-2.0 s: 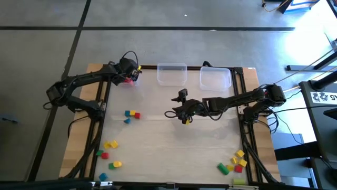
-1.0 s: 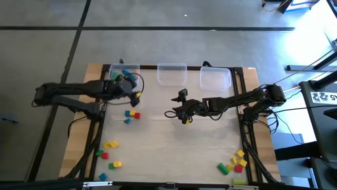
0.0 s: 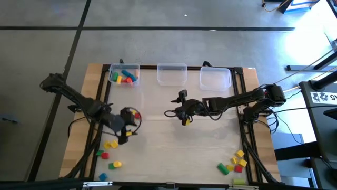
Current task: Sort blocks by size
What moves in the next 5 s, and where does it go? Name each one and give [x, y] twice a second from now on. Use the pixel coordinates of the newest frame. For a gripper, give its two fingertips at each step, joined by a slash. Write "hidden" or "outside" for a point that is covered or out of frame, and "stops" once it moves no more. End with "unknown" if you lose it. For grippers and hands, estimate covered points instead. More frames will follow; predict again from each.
yellow cylinder block: [117, 164] [117, 164] [117, 164] [117, 164] [118, 162] hidden hidden hidden hidden [132, 136] [130, 113]
robot's left gripper: [137, 127]/[137, 134] [125, 149]/[125, 156] [119, 157]/[119, 164] [118, 158]/[117, 166] [116, 155]/[116, 163] [119, 153]/[116, 161] [124, 152]/[119, 159] [125, 153]/[121, 157] [126, 151]/[124, 155] [132, 132]/[131, 137] [131, 105]/[134, 110]

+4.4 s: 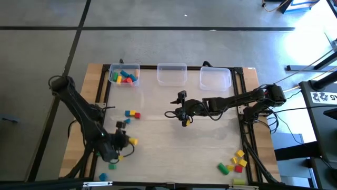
yellow cylinder block: [133, 141] [130, 118] [128, 94] [126, 75] [127, 73] [128, 70] stops
robot's left gripper: [130, 137]/[129, 142] [132, 110]/[134, 114] [126, 88]/[130, 91] [123, 79]/[127, 81] [126, 72]/[129, 74] [125, 72]/[129, 74] [127, 73]/[133, 76] [144, 94]/[147, 99] [150, 108]/[152, 114] [152, 111]/[154, 118] [152, 111]/[154, 117]
robot's right gripper: [172, 112]/[171, 103] [172, 112]/[171, 103] [172, 111]/[171, 102] [172, 111]/[171, 102] [173, 111]/[171, 103] [173, 110]/[172, 102] [174, 111]/[172, 103] [191, 131]/[188, 122] [205, 149]/[203, 139] [219, 167]/[219, 158] [222, 171]/[224, 162]

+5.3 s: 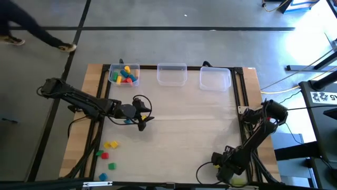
dark green cylinder block: hidden hidden hidden hidden [162, 102] [150, 88] [139, 79] [133, 74] stops
robot's left gripper: [152, 111]/[154, 117] [152, 111]/[154, 117] [151, 111]/[153, 118] [146, 104]/[146, 111] [140, 95]/[140, 103] stops
robot's right gripper: [222, 170]/[224, 162] [218, 163]/[218, 159] [203, 146]/[202, 142] [181, 121]/[180, 116] [160, 102]/[159, 97] [148, 89]/[150, 84] [136, 80]/[137, 75] [129, 71]/[131, 67] [130, 73]/[132, 66] [131, 70]/[133, 62] [151, 71]/[150, 61]

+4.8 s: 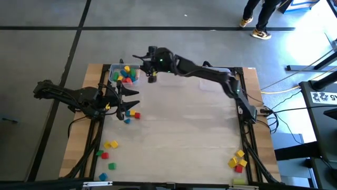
robot's right gripper: [140, 69]/[140, 59] [167, 84]/[165, 73] [192, 121]/[189, 111] [204, 149]/[201, 138] [219, 160]/[218, 150] [223, 172]/[222, 162] [237, 181]/[235, 170] [237, 182]/[235, 172] [238, 183]/[236, 173] [237, 179]/[236, 173] [235, 178]/[234, 172]

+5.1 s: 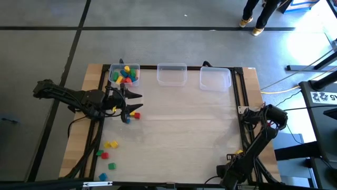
light green cylinder block: hidden hidden hidden [167, 106] [156, 90] [142, 82] [137, 78] stops
robot's left gripper: [142, 96]/[143, 104] [142, 96]/[143, 104] [142, 96]/[143, 104] [142, 96]/[143, 104] [142, 96]/[143, 104] [142, 96]/[143, 104] [142, 95]/[143, 103] [142, 96]/[143, 104] [142, 95]/[143, 103] [143, 101]/[144, 109] [143, 110]/[145, 117]
robot's right gripper: [234, 179]/[233, 174] [210, 163]/[209, 158] [183, 133]/[182, 129] [163, 107]/[162, 102] [151, 91]/[152, 86] [137, 83]/[138, 78] [129, 74]/[130, 70] [129, 75]/[132, 68] [144, 75]/[144, 65] [167, 81]/[165, 71] [189, 105]/[188, 95]

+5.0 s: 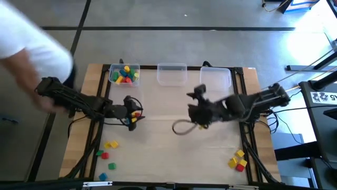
red cube: [137, 116] hidden hidden hidden hidden [157, 94] [160, 86] [164, 76] stops
robot's left gripper: [143, 110]/[145, 117] [139, 111]/[140, 118] [137, 110]/[138, 117] [139, 113]/[139, 118] [145, 112]/[146, 116] [157, 95]/[159, 99] [163, 82]/[165, 86] [166, 74]/[169, 76] [164, 73]/[168, 77] [159, 78]/[163, 84] [147, 92]/[150, 99]
robot's right gripper: [189, 105]/[188, 95] [180, 125]/[181, 116] [169, 127]/[171, 118] stops

